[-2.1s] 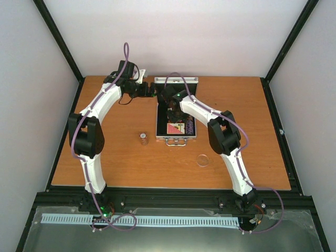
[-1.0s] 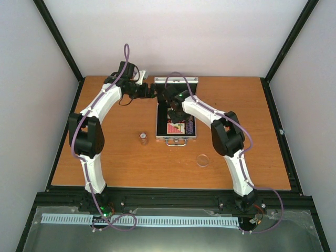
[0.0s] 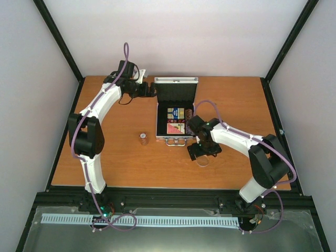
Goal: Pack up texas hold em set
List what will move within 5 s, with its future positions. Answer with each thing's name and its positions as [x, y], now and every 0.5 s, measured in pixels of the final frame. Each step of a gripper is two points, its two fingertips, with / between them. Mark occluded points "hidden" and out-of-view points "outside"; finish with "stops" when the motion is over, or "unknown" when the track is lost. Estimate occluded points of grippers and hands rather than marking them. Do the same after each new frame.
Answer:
clear round dealer button: [203, 161] [203, 161] [203, 161] hidden hidden [177, 122] [177, 123] [177, 123] hidden hidden hidden
robot's right gripper: [193, 158]/[211, 153] [193, 163]/[212, 158] [198, 161]/[207, 159] [189, 141]/[200, 138] [175, 122]/[185, 118] [173, 122]/[183, 119] [169, 123]/[185, 118] [153, 129]/[169, 119] [139, 142]/[153, 131] [138, 143]/[149, 135] [141, 140]/[147, 136]

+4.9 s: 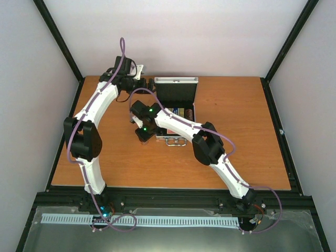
orange poker chip stack: [143, 138] hidden hidden hidden hidden hidden hidden hidden [162, 116] stops
robot's left gripper: [142, 89]/[157, 88] [142, 90]/[157, 90] [142, 92]/[157, 91] [142, 91]/[157, 91] [140, 90]/[156, 90] [141, 91]/[156, 90] [141, 91]/[156, 90] [141, 92]/[156, 92] [143, 93]/[158, 92] [145, 90]/[158, 89] [149, 74]/[161, 69]
robot's right gripper: [141, 140]/[147, 136] [146, 139]/[152, 134] [155, 122]/[161, 117] [161, 117]/[166, 112] [158, 114]/[164, 110] [160, 115]/[165, 110] [158, 122]/[170, 112] [160, 116]/[175, 106] [164, 125]/[179, 115] [183, 112]/[203, 107] [198, 80]/[215, 83]

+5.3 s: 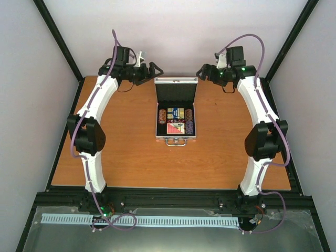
aluminum poker case: [176, 111] [176, 111] [176, 116] [176, 121] [176, 121] [176, 121] [176, 121] [175, 119] [174, 118] [172, 117] [166, 115]
robot's left gripper: [150, 78]/[162, 72] [151, 80]/[163, 74] [150, 84]/[163, 78] [150, 91]/[162, 85] [157, 112]/[169, 107] [166, 116]/[177, 110] [170, 114]/[181, 109] stops
robot's right gripper: [197, 74]/[211, 79] [193, 80]/[203, 84] [195, 93]/[205, 97] [199, 116]/[210, 120] [180, 135]/[194, 137] [168, 145]/[182, 145] [166, 143]/[180, 144] [164, 140]/[178, 140] [164, 139]/[179, 139] [163, 137]/[175, 138] [163, 136]/[171, 137]

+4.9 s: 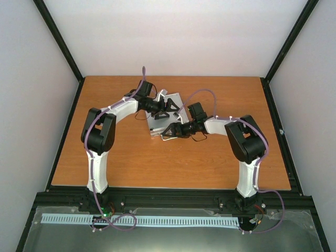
aluminum poker case: [167, 115] [163, 115] [162, 115] [162, 115] [162, 115] [162, 115] [162, 115] [162, 115] [161, 114] [157, 112] [157, 112]
robot's left gripper: [170, 117]/[180, 111] [169, 116]/[179, 110] [170, 117]/[180, 111] [170, 117]/[180, 112] [168, 116]/[178, 110] [161, 105]/[172, 98] [157, 105]/[166, 96] stops
robot's right gripper: [163, 136]/[172, 137] [164, 139]/[169, 141] [164, 142]/[169, 144] [166, 139]/[176, 141] [161, 140]/[173, 139] [161, 140]/[174, 139] [158, 134]/[170, 132] [157, 136]/[170, 134] [156, 136]/[169, 133] [153, 133]/[163, 133] [157, 131]/[163, 134]

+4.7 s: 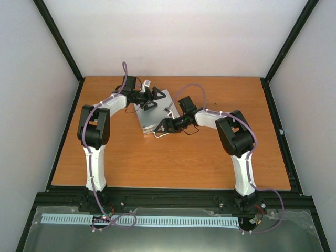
robot's right gripper: [155, 132]/[164, 133] [155, 133]/[160, 137] [156, 137]/[160, 140] [164, 133]/[173, 134] [164, 133]/[164, 133] [166, 131]/[167, 131] [165, 132]/[165, 132] [164, 132]/[164, 132] [162, 129]/[162, 129] [163, 131]/[163, 131] [165, 129]/[168, 127]

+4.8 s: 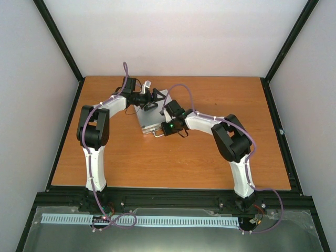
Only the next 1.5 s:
robot's left gripper: [157, 106]/[166, 99] [154, 105]/[165, 97] [142, 85]/[157, 80] [128, 99]/[146, 97]
robot's right gripper: [164, 131]/[164, 131] [165, 120]/[183, 113] [180, 119]/[199, 115] [191, 113]/[210, 110]

